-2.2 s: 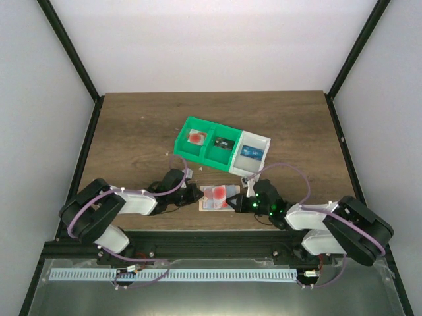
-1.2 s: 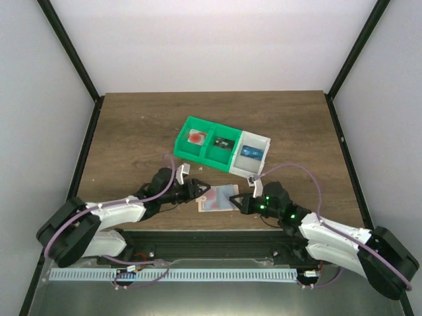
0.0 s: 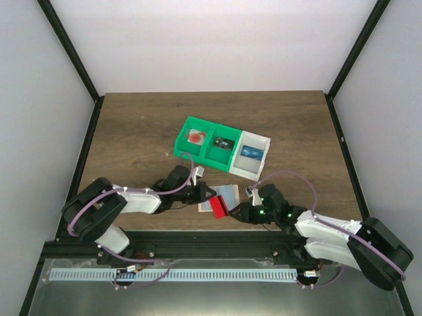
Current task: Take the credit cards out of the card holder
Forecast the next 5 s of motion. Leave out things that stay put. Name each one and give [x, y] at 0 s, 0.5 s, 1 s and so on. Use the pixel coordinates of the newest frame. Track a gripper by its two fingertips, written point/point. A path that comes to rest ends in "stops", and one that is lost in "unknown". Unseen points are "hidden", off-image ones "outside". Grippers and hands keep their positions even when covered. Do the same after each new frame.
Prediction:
red credit card: [219, 207] [219, 207] [218, 207] [218, 205] [215, 200] [213, 194] [213, 194] [213, 195] [213, 196] [215, 199] [211, 194]
robot's left gripper: [216, 193]/[216, 193] [211, 199]/[211, 199] [210, 198]/[210, 198] [210, 198]/[210, 198] [210, 177]/[215, 181] [213, 186]/[216, 196] [204, 193]/[206, 206] [204, 193]/[205, 204] [208, 196]/[209, 207] [210, 196]/[211, 204] [209, 194]/[209, 194]
robot's right gripper: [229, 213]/[235, 214] [226, 215]/[232, 217] [223, 212]/[229, 215] [224, 213]/[224, 213] [225, 200]/[225, 200] [222, 196]/[222, 196] [224, 199]/[224, 199] [224, 200]/[224, 200] [224, 201]/[224, 201] [225, 204]/[225, 204] [226, 197]/[227, 204]

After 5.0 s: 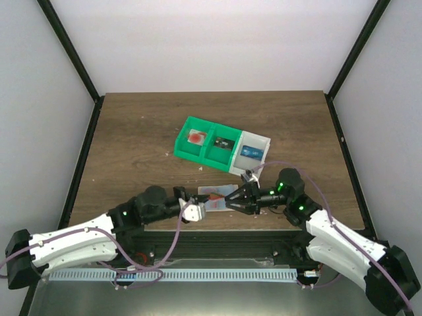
red credit card: [213, 197] [201, 175] [192, 155] [183, 135] [186, 132] [190, 132] [192, 134] [195, 137] hidden hidden hidden
robot's left gripper: [210, 197]/[210, 197] [193, 174]/[193, 174] [176, 145]/[176, 145] [179, 130]/[179, 130] [191, 132]/[191, 132] [190, 130]/[190, 130] [193, 134]/[193, 134] [197, 137]/[197, 135] [199, 141]/[201, 135] [195, 145]/[202, 133] [192, 146]/[200, 134]
robot's right gripper: [225, 199]/[226, 204] [231, 187]/[233, 192] [231, 187]/[236, 189] [230, 188]/[237, 190] [229, 183]/[239, 183] [224, 178]/[236, 179] [224, 176]/[237, 178] [225, 176]/[238, 177] stops

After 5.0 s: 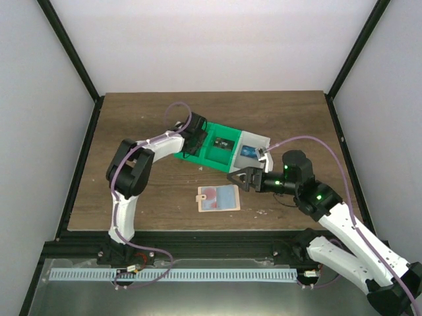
robot's left gripper: [192, 146]/[200, 134] [193, 142]/[201, 131] [192, 140]/[200, 129] [193, 146]/[199, 142] [196, 178]/[199, 177] [209, 192]/[211, 192] [204, 194]/[206, 194] [200, 194]/[202, 194] [194, 194]/[202, 192] [199, 189]/[207, 187] [208, 192]/[215, 190]
robot's right gripper: [228, 176]/[240, 177] [228, 176]/[240, 177] [229, 179]/[242, 182] [229, 193]/[238, 195] [228, 198]/[235, 200] [225, 201]/[230, 202] [217, 198]/[220, 199] [214, 199]/[216, 199] stops

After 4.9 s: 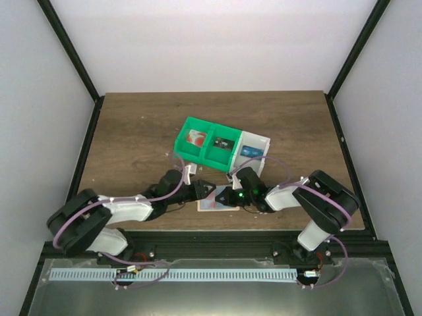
robot's left gripper: [208, 188]/[215, 186] [204, 192]/[212, 190] [197, 190]/[206, 189] [201, 205]/[211, 203] [204, 203]/[215, 201] [205, 203]/[216, 201] [206, 205]/[216, 203] [206, 202]/[216, 201] [205, 204]/[217, 203] [208, 199]/[220, 198] [203, 198]/[215, 198]

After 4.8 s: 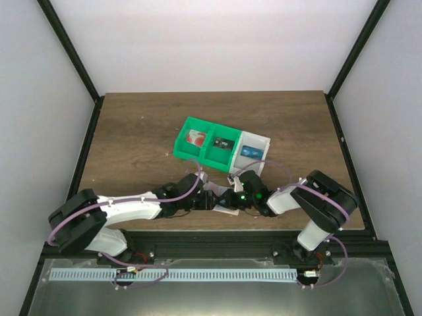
robot's left gripper: [206, 200]/[218, 199] [203, 196]/[215, 195] [203, 201]/[215, 200] [203, 199]/[215, 198] [201, 200]/[214, 199] [203, 199]/[215, 198] [209, 200]/[220, 200] [216, 197]/[226, 196] [221, 199]/[231, 198] [219, 197]/[229, 196] [209, 192]/[217, 190]
robot's right gripper: [215, 202]/[215, 202] [215, 202]/[215, 202] [215, 202]/[215, 202] [215, 202]/[215, 202] [216, 202]/[216, 202] [216, 202]/[216, 202] [216, 202]/[217, 203] [220, 198]/[221, 198] [226, 198]/[227, 198] [229, 198]/[230, 198] [222, 198]/[225, 199]

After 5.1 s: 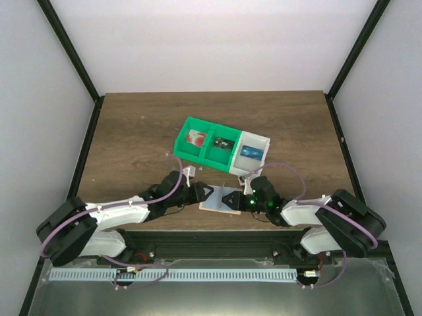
robot's left gripper: [205, 192]/[214, 190] [207, 191]/[215, 189] [206, 190]/[216, 188] [206, 193]/[216, 191] [204, 195]/[215, 193] [203, 197]/[214, 194] [205, 197]/[216, 195] [210, 197]/[220, 195] [211, 196]/[221, 194] [215, 196]/[225, 194] [209, 198]/[220, 196]
robot's right gripper: [222, 199]/[225, 200] [219, 199]/[221, 200] [218, 200]/[219, 200] [218, 200]/[219, 200] [218, 200]/[219, 200] [218, 200]/[219, 200] [218, 199]/[220, 200] [218, 200]/[220, 200] [220, 197]/[222, 198] [229, 192]/[231, 193] [234, 189]/[235, 190]

